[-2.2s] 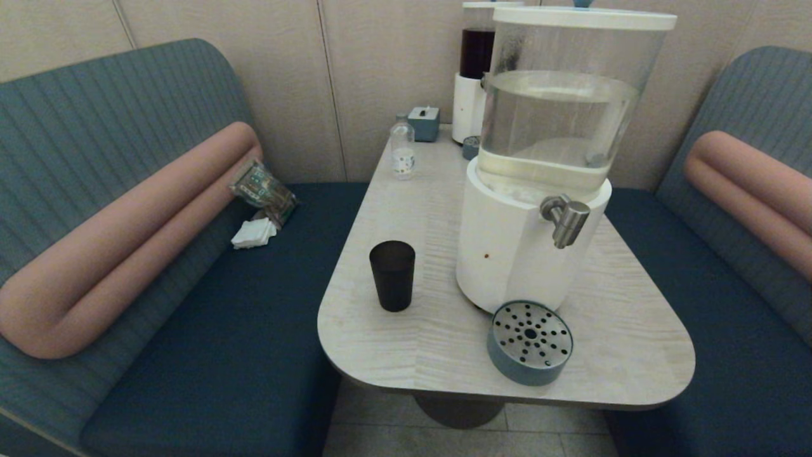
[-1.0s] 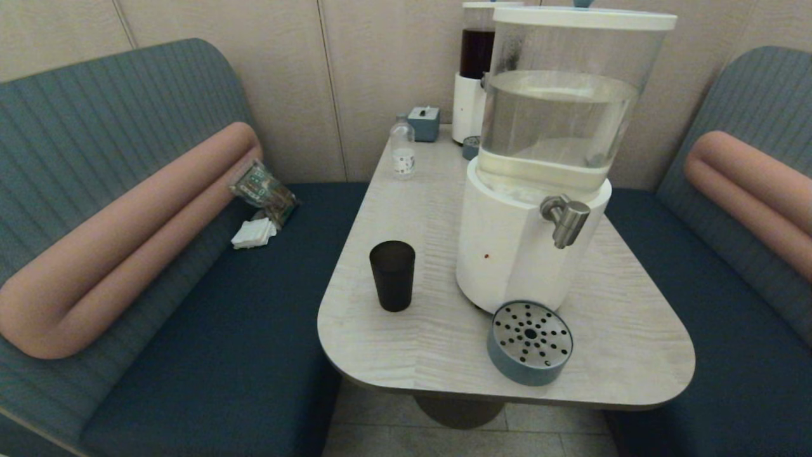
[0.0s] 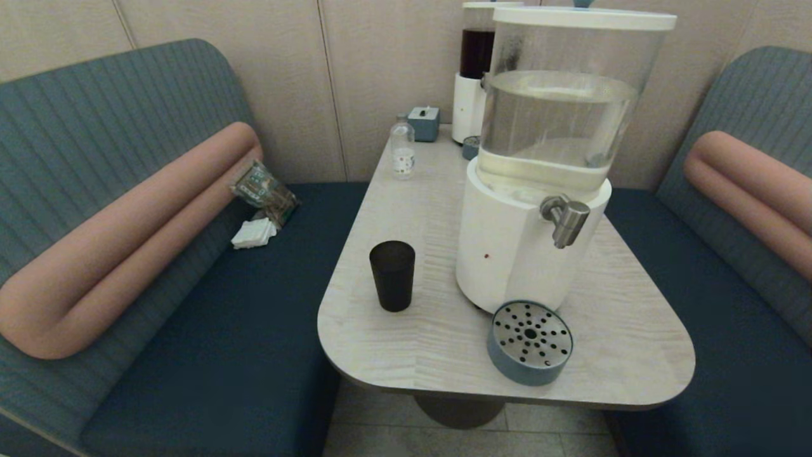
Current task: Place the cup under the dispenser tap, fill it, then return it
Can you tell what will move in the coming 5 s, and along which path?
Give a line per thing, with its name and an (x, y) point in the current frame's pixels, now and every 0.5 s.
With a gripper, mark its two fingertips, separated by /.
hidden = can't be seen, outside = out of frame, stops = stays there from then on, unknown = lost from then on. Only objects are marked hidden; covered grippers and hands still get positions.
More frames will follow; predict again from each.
left gripper: outside outside (254, 315)/(260, 323) (286, 303)/(291, 312) (308, 288)/(315, 312) (333, 276)/(343, 315) (350, 265)/(361, 305) (370, 257)/(380, 296) (384, 255)/(393, 290) (396, 255)/(402, 285) (395, 250)/(402, 282)

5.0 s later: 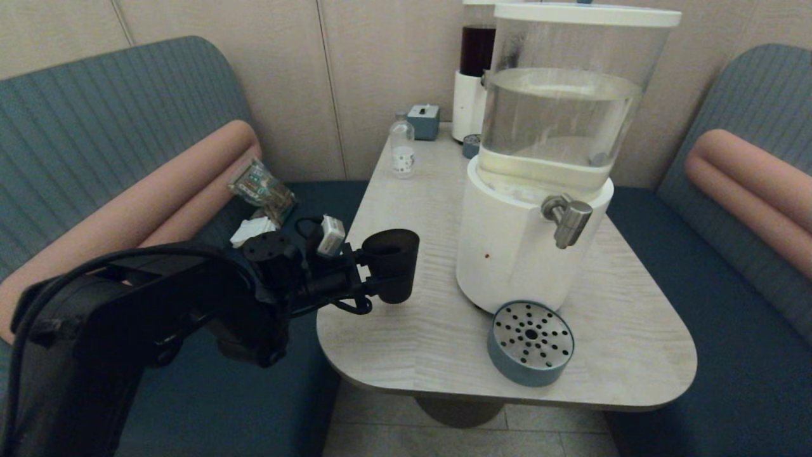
black cup: (392, 265) (450, 269) (500, 284) (520, 300) (527, 305) (533, 304) (538, 304) (539, 306) stops
left gripper: (395, 250)/(402, 282) (453, 251)/(464, 291) (503, 264)/(516, 309) (521, 278)/(535, 324) (528, 283)/(543, 328) (534, 284)/(551, 329) (538, 286)/(556, 331) (531, 289)/(553, 341) (524, 292)/(549, 350) (514, 294)/(540, 355) (501, 294)/(527, 353)

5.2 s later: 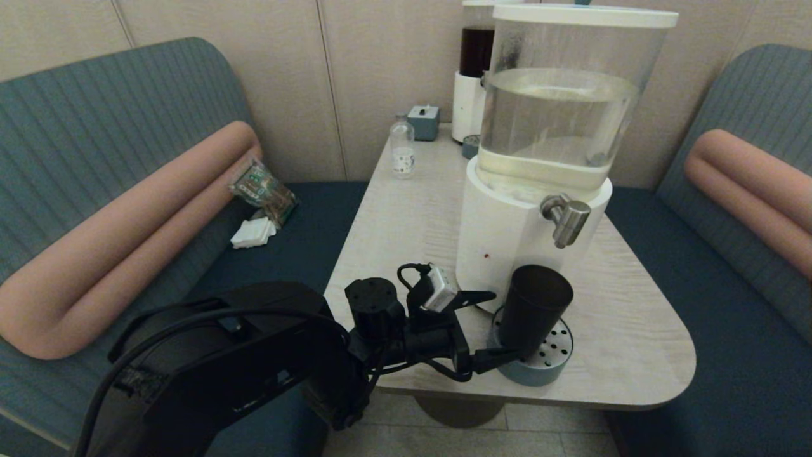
left gripper: (496, 294)/(521, 353) (479, 298)/(507, 353) (471, 312)/(492, 354) (482, 322)/(485, 329) (494, 309)/(496, 315) (498, 309)/(500, 315) (493, 318)/(495, 324) (489, 327)/(492, 334) (499, 325)/(501, 333) (507, 321)/(510, 328) (511, 320)/(514, 326)

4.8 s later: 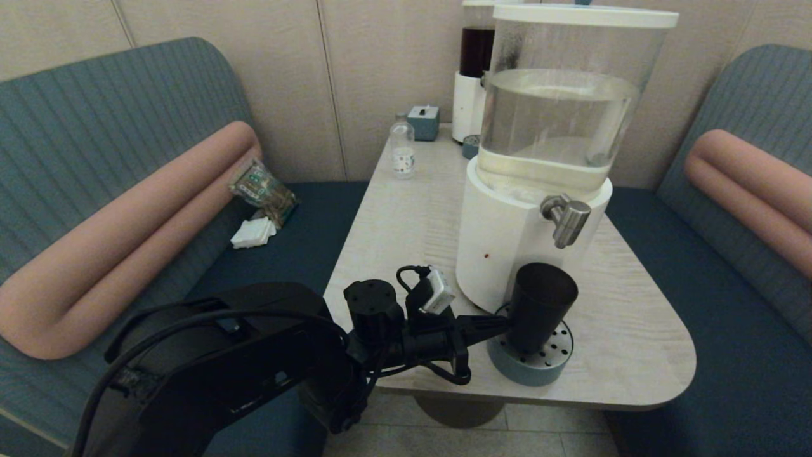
left gripper: (511, 319)/(514, 325) (512, 321)/(514, 328) (511, 323)/(513, 329) (469, 324)/(472, 333) (287, 180)/(294, 186) (43, 88)/(52, 96) outside outside outside outside outside

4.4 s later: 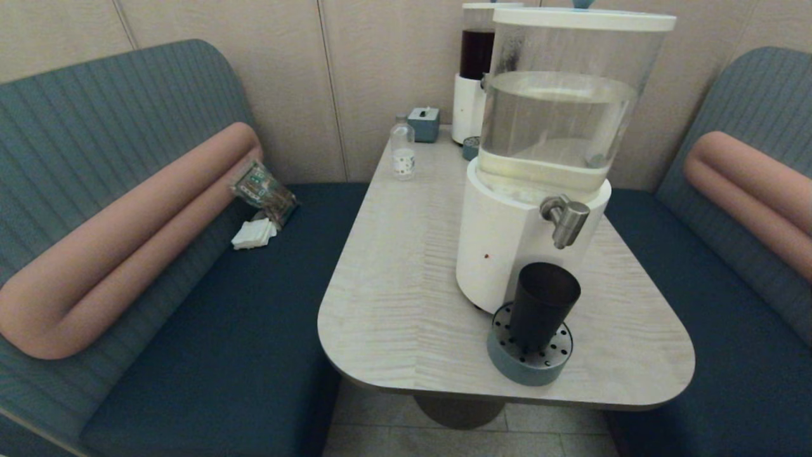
right gripper: outside outside outside outside (638, 189)/(637, 184) (608, 195)/(607, 190) (597, 199)/(595, 194) (585, 206)/(583, 201) (580, 207)/(579, 202) (576, 204)/(574, 199) (570, 204)/(569, 199)

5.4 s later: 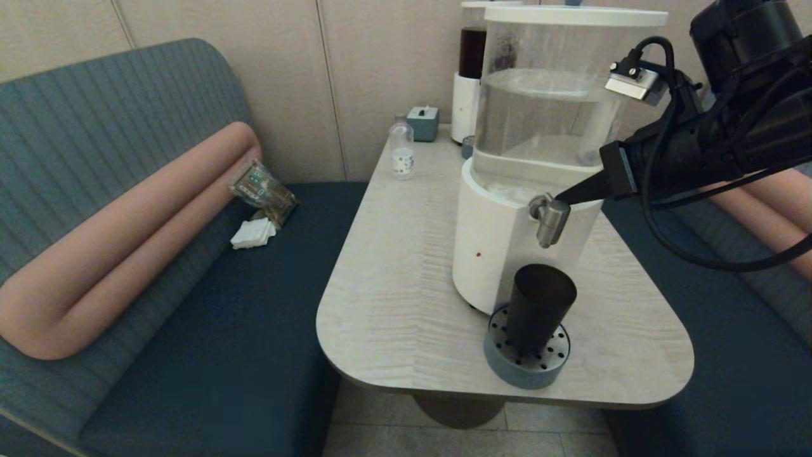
right gripper: (556, 202)/(554, 197) (552, 201)/(550, 196) (547, 201)/(546, 196) (546, 202)/(545, 197) (548, 204)/(546, 199) (549, 203)/(548, 198) (551, 200)/(549, 195) (551, 198)/(550, 193) (544, 197)/(543, 192) (537, 196)/(535, 191) (530, 196)/(529, 190)

